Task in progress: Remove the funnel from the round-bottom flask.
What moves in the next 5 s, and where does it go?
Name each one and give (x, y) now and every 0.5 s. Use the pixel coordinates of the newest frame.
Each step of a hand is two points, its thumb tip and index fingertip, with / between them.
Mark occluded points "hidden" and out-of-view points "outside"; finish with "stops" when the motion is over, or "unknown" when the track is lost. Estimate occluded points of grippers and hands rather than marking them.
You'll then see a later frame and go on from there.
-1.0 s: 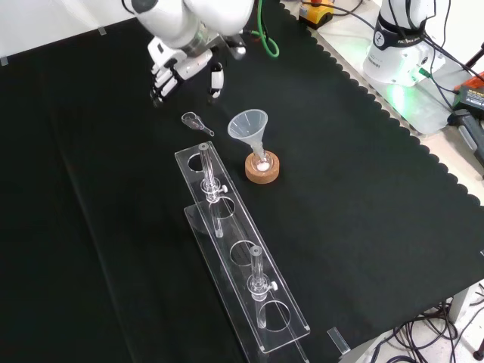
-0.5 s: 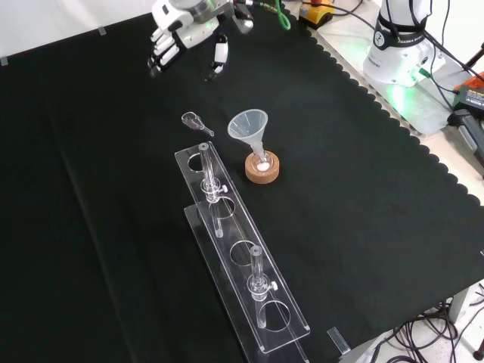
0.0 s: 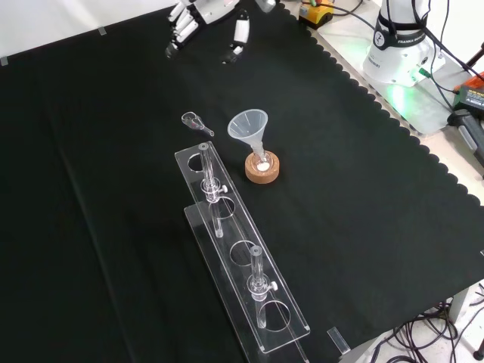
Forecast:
translucent plastic funnel: (250, 129) (250, 129) (250, 129) (250, 129) (250, 129) (250, 129) (250, 129) (254, 129) (257, 124) (259, 120) (258, 118)
white five-fingered robot hand: (225, 62)/(169, 56) (247, 74)/(189, 72) (269, 85)/(209, 89) (279, 98)/(214, 106) (281, 112)/(216, 125) (283, 123)/(217, 138) (283, 129)/(219, 144) (284, 133)/(225, 147) (280, 131)/(237, 138) (278, 131)/(243, 134) (277, 132)/(242, 134)

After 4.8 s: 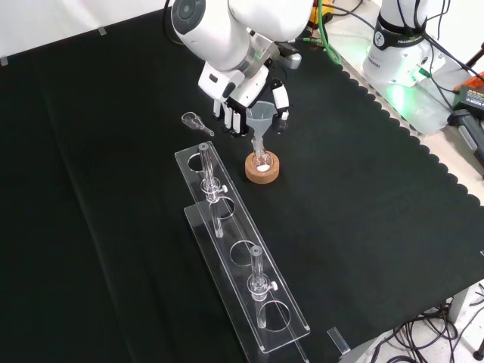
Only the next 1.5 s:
translucent plastic funnel: (259, 119) (258, 116) (258, 111) (255, 99)
white five-fingered robot hand: (278, 132)/(242, 135) (276, 131)/(241, 133) (276, 129)/(241, 130) (275, 119)/(239, 119)

